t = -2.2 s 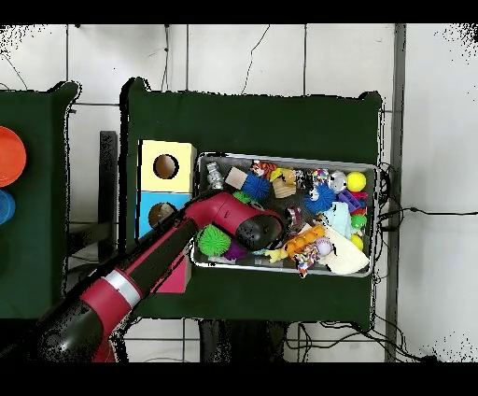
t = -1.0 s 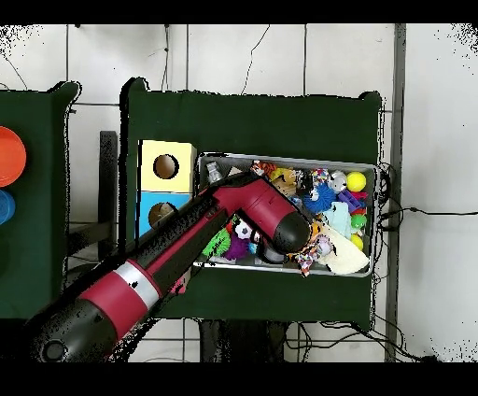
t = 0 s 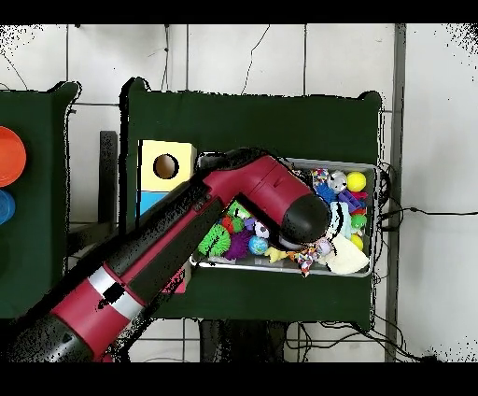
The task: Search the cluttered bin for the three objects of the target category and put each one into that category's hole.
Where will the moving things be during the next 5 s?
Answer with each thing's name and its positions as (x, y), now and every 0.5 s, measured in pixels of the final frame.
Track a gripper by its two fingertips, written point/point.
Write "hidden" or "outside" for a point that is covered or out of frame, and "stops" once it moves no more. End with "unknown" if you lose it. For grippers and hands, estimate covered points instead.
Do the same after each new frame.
robot gripper: (272, 211)/(278, 225) (280, 204)/(286, 218) (279, 199)/(287, 212) (274, 198)/(283, 210) (267, 198)/(276, 210) (265, 200)/(275, 211) (266, 200)/(276, 212) (268, 201)/(278, 212) (270, 202)/(280, 214) (272, 204)/(282, 216) (273, 206)/(282, 218)

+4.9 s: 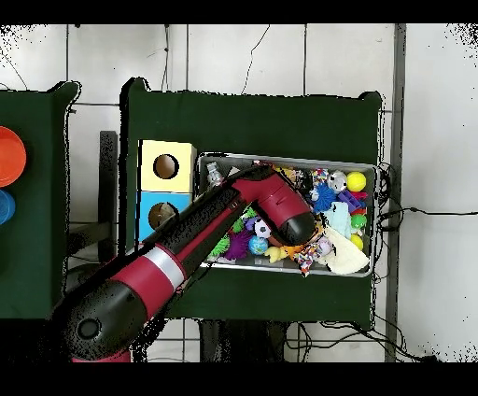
robot gripper: (273, 205)/(282, 217) (273, 206)/(283, 218) (276, 205)/(286, 217) (279, 202)/(288, 215) (279, 202)/(288, 215) (279, 202)/(288, 215) (279, 202)/(288, 214) (281, 200)/(290, 213) (281, 201)/(290, 214) (282, 208)/(291, 220) (283, 218)/(293, 230)

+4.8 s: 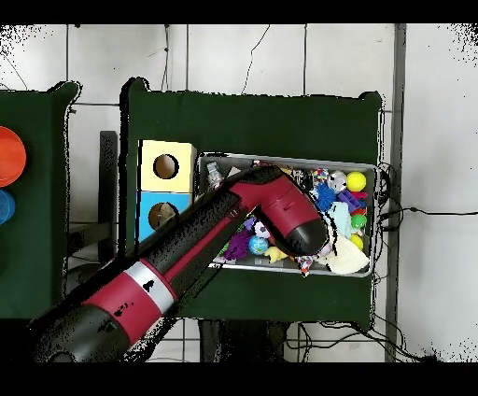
robot gripper: (282, 214)/(292, 226) (284, 223)/(294, 235) (282, 225)/(293, 235) (287, 225)/(298, 235) (294, 225)/(305, 236) (299, 227)/(311, 237) (299, 228)/(310, 238) (299, 228)/(310, 238) (300, 227)/(311, 238) (304, 223)/(314, 235) (308, 218)/(317, 230)

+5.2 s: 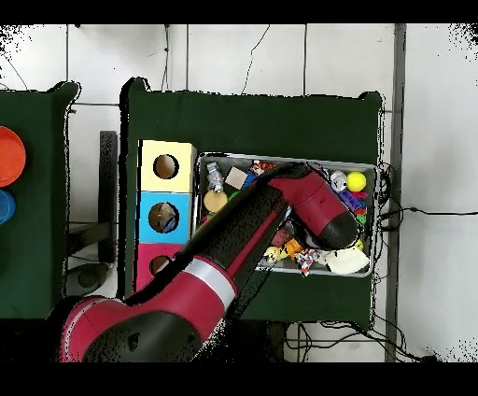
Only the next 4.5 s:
orange bowl: (9, 156) (13, 156) (13, 156) (13, 156) (12, 157) (10, 158) (8, 160) (5, 165) (2, 168) (1, 169)
robot gripper: (308, 215)/(318, 227) (309, 211)/(319, 223) (327, 228)/(338, 239) (360, 258)/(374, 267) (365, 292)/(382, 297) (358, 309)/(374, 313) (350, 321)/(367, 324) (342, 317)/(359, 321) (335, 293)/(352, 300) (332, 277)/(348, 285)

